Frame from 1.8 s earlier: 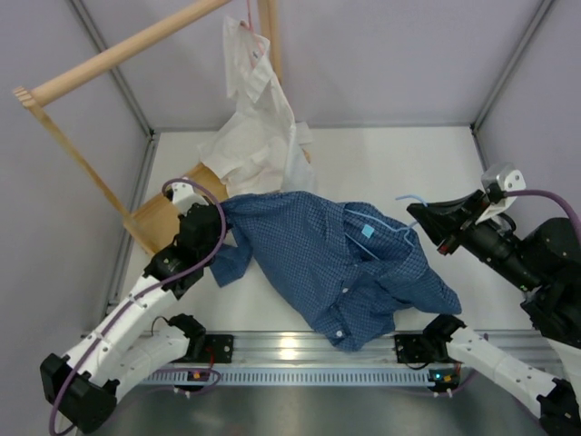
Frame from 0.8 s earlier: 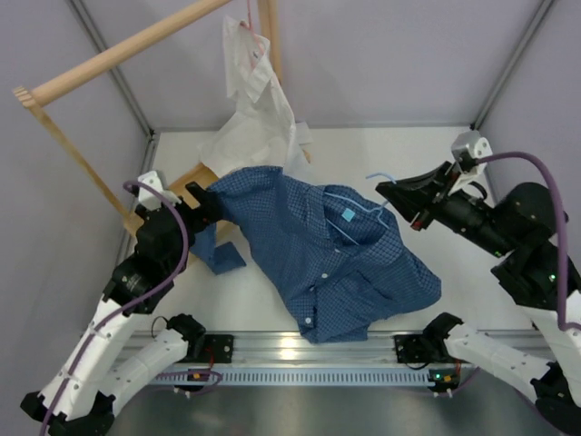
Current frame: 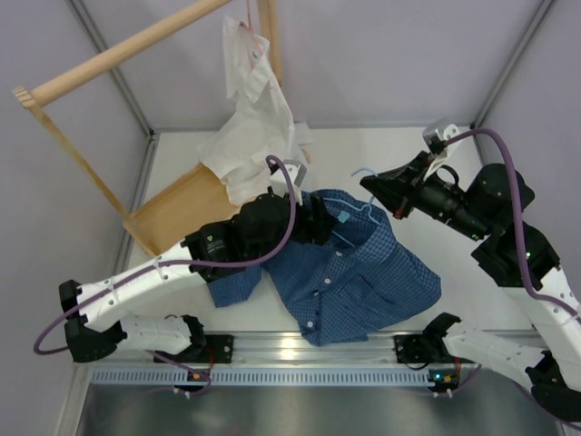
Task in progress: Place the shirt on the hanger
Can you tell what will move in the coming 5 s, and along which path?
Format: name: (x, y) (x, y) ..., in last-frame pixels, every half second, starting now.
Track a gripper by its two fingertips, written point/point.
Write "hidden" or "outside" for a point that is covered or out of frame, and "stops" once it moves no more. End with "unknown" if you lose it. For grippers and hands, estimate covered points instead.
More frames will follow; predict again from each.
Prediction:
blue checked shirt: (332, 267) (330, 267) (330, 267) (329, 266) (332, 282) (332, 288) (332, 290) (329, 289) (329, 289) (326, 288) (323, 286)
light blue hanger: (352, 222) (350, 221) (352, 223) (355, 225) (368, 254) (368, 267) (369, 272) (362, 271) (352, 273) (345, 270) (344, 262)
robot's left gripper: (311, 211)/(336, 218) (322, 209)/(322, 209) (317, 211)/(318, 212) (292, 198)/(326, 215) (327, 225)/(331, 268) (340, 238)/(336, 284) (340, 261)/(336, 282) (335, 267)/(334, 268) (322, 267)/(322, 269) (314, 267)/(313, 268) (312, 261)/(311, 262)
robot's right gripper: (363, 181)/(363, 181) (352, 182)/(352, 182) (349, 177)/(349, 177) (357, 177)/(357, 177) (368, 223)/(368, 223) (365, 237)/(365, 237) (365, 247)/(365, 247) (365, 255)/(365, 253) (396, 278)/(400, 256) (393, 303)/(395, 284) (385, 292)/(385, 291)

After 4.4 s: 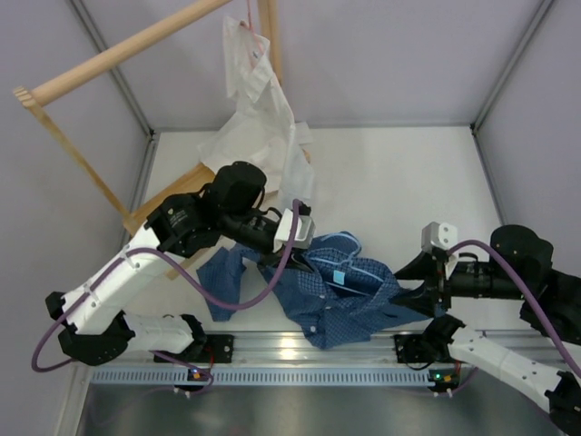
blue checked shirt: (327, 289) (323, 286) (322, 279) (326, 266) (306, 221) (278, 154) (245, 169) (217, 192) (199, 184) (199, 181) (203, 181)
light blue hanger: (345, 272) (344, 263) (345, 249) (353, 227) (305, 156) (266, 67) (211, 101) (164, 130) (136, 102) (137, 91) (151, 92)
robot's left gripper: (315, 268)/(315, 270) (311, 266)/(310, 267) (315, 233)/(314, 247) (281, 161)/(305, 197) (145, 172)/(183, 179) (184, 212)/(219, 230) (174, 212)/(210, 227) (169, 215)/(206, 229) (173, 214)/(210, 228) (175, 214)/(212, 227) (160, 211)/(197, 210)
robot's right gripper: (389, 299)/(391, 280) (387, 293)/(388, 289) (388, 279)/(388, 279) (396, 260)/(396, 260) (354, 216)/(354, 216) (313, 100)/(313, 100) (262, 136)/(262, 136) (208, 180)/(208, 180) (172, 125)/(172, 125) (177, 125)/(177, 125) (192, 117)/(192, 117)

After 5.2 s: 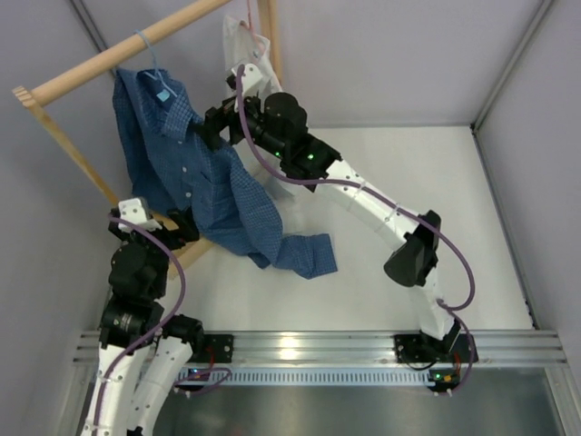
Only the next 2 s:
robot's left gripper: (152, 214)/(188, 206) (143, 233)/(178, 221) (145, 237)/(181, 227) (157, 233)/(193, 228) (158, 233)/(194, 228)
robot's right gripper: (191, 128)/(218, 106) (337, 174)/(375, 160) (432, 219)/(472, 220) stops

